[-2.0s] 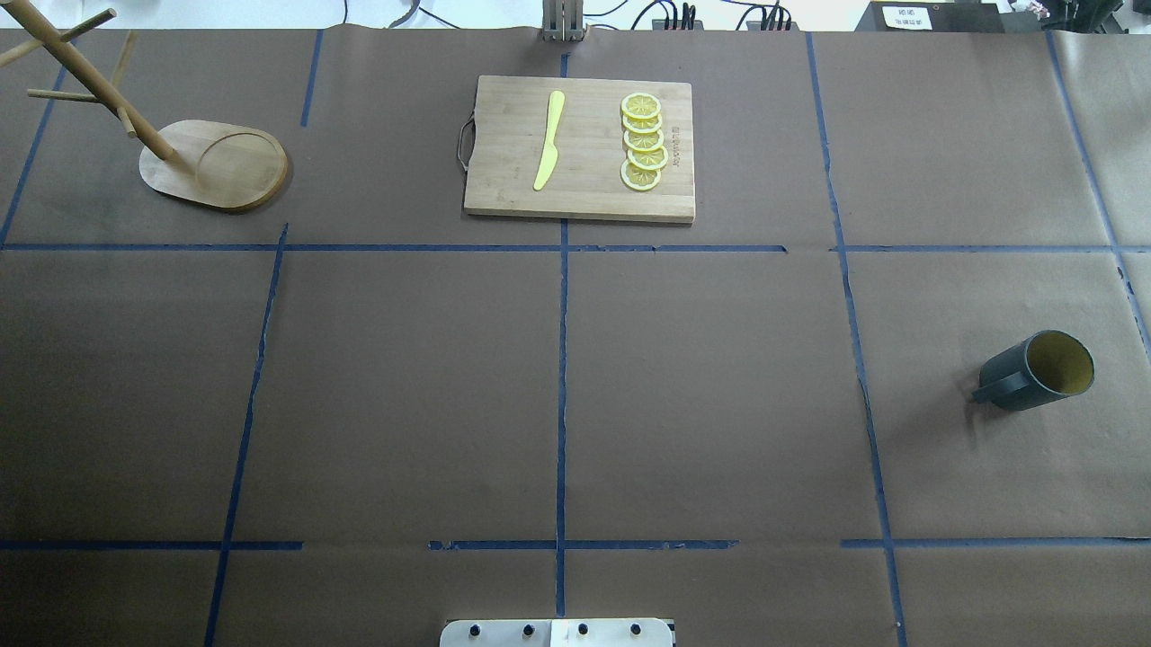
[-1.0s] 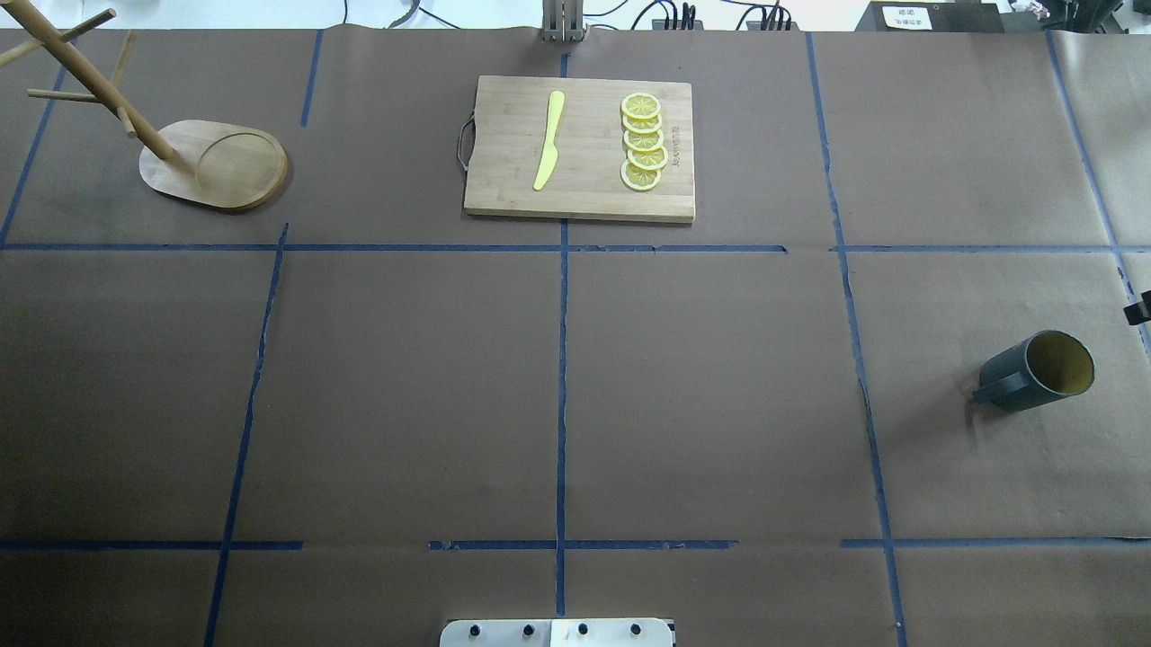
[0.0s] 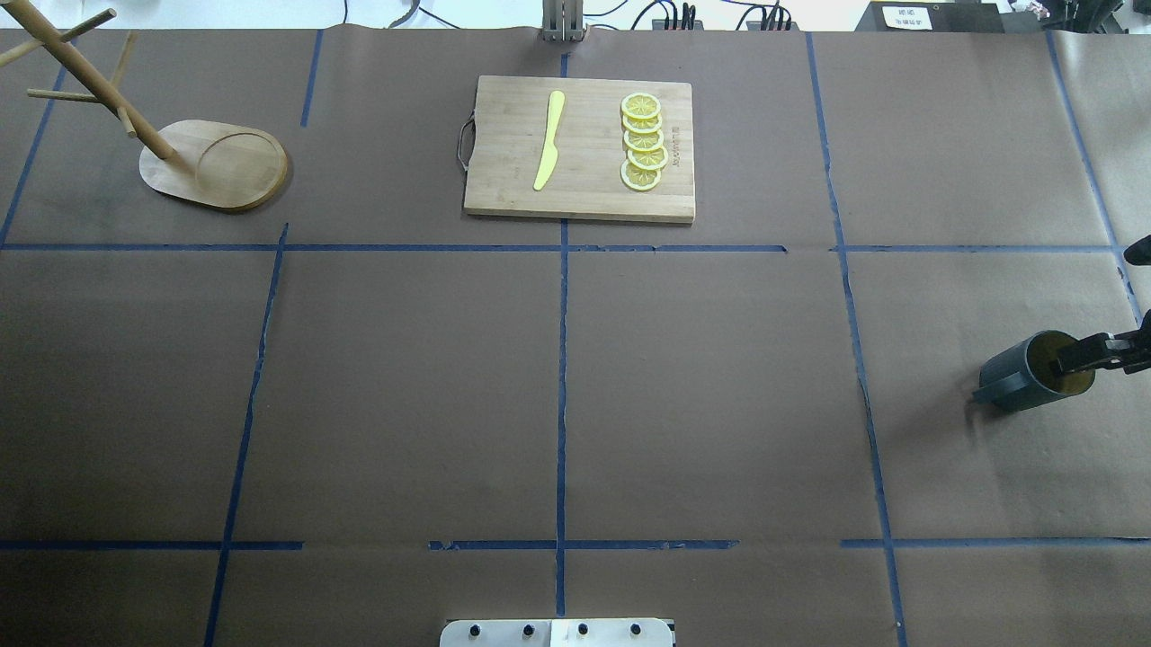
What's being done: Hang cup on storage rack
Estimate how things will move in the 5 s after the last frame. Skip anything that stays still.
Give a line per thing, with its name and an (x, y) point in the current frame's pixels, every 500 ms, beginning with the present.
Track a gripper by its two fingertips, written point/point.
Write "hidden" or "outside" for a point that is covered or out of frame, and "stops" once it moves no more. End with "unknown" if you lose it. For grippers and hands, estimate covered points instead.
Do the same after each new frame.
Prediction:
dark teal cup: (1036, 370) (1034, 370) (1017, 367) (899, 332) (736, 313) (595, 333) (555, 348) stops
robot's right gripper: (1058, 370)/(1125, 365) (1050, 378)/(1100, 375) (1053, 367)/(1056, 367) (959, 330)/(962, 330) (768, 318)/(771, 318) (622, 336)/(625, 337) (576, 356)/(590, 357) (551, 336)/(608, 341) (625, 236)/(699, 241) (869, 172)/(938, 158) (1114, 234)/outside

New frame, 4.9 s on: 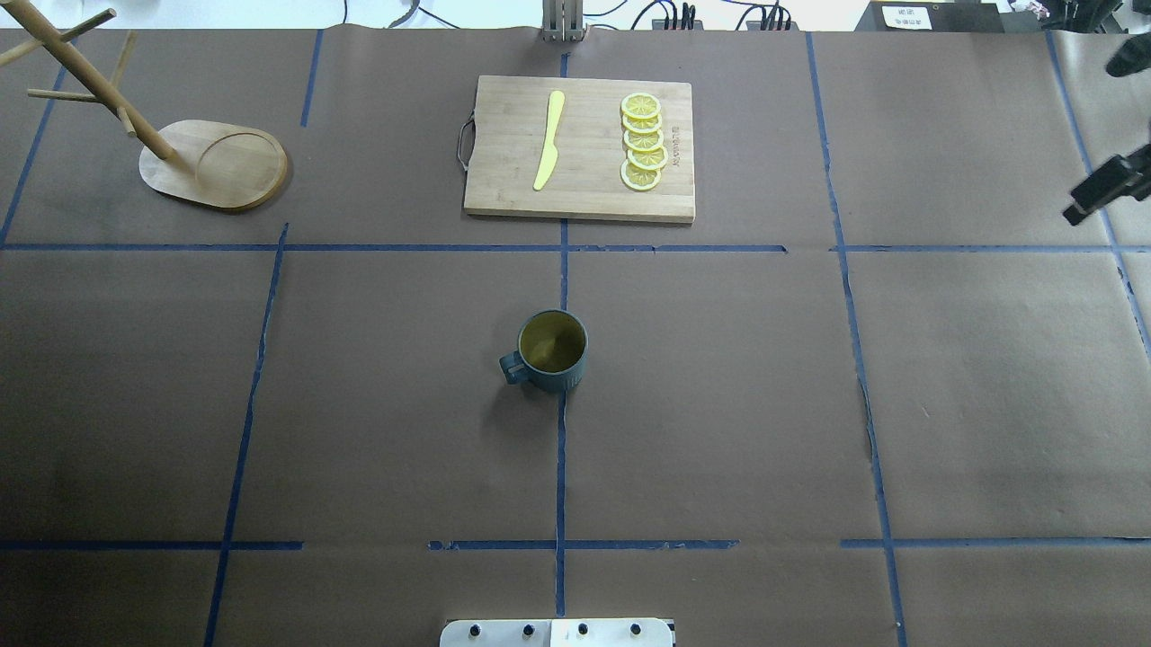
dark teal cup: (549, 350) (549, 350) (549, 350) (549, 350) (549, 350) (549, 350) (552, 348) (557, 345) (562, 342) (560, 304) (526, 231)
robot's left gripper: outside outside outside (110, 223)/(134, 273) (320, 264)/(334, 320) (450, 330)/(472, 392) (515, 362)/(540, 425) (514, 347)/(542, 400) (525, 361)/(540, 383) (542, 353)/(552, 364) (530, 283)/(543, 282)
robot's right gripper: (1068, 217)/(1130, 194) outside outside stops

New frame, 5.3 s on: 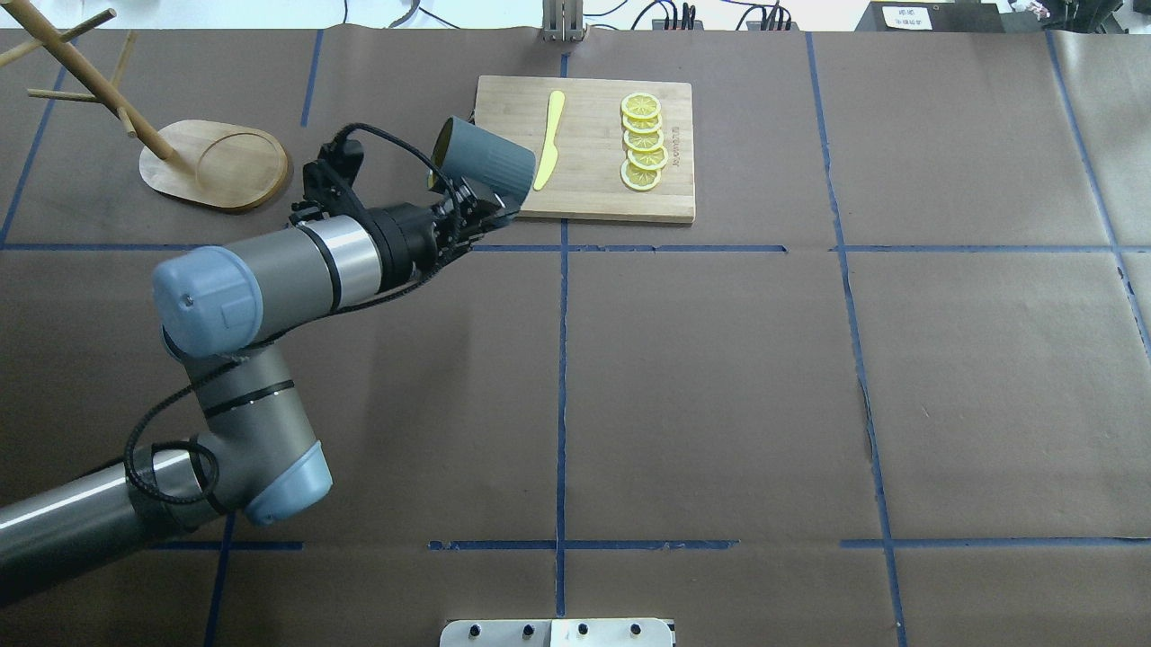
dark teal cup: (484, 164) (386, 111) (289, 58) (202, 15) (160, 10) (136, 28) (121, 41) stops
robot's left gripper: (503, 217)/(512, 206) (406, 83)/(402, 64) (296, 24)/(286, 4) (209, 14)/outside (170, 10)/outside (151, 36)/(137, 19) (139, 56)/(125, 39) (150, 79)/(103, 24) (150, 88)/(86, 14) (106, 136)/(47, 57) (25, 178)/(12, 130)

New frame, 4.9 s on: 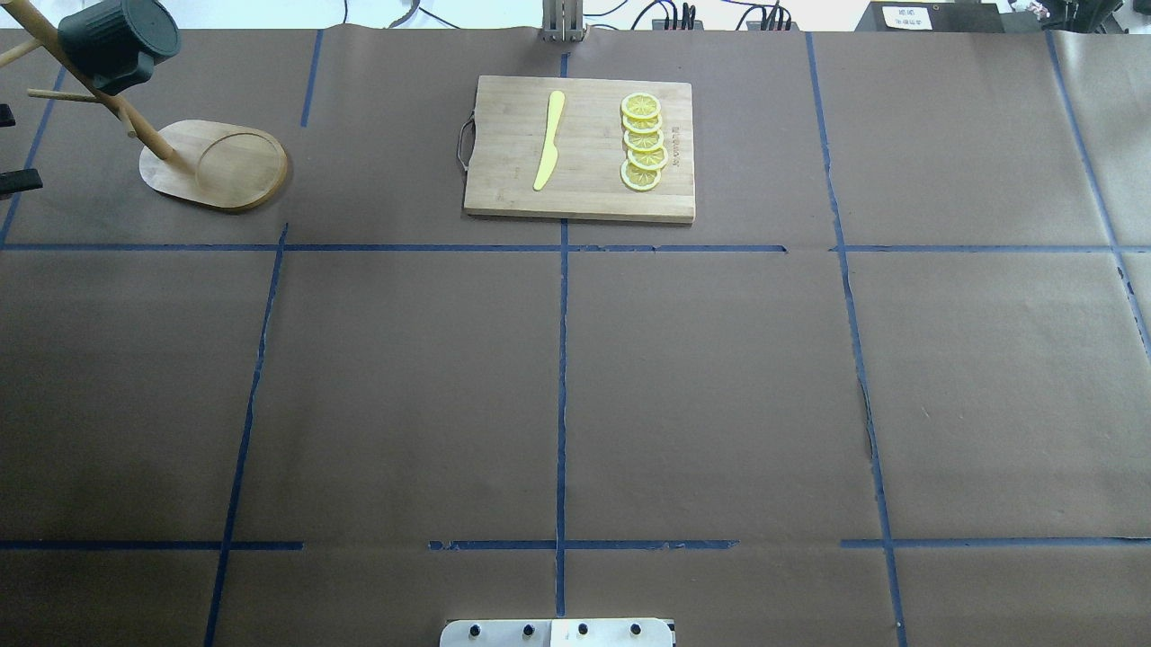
robot's left gripper: (43, 175)/(18, 117) outside outside outside outside outside outside outside stops

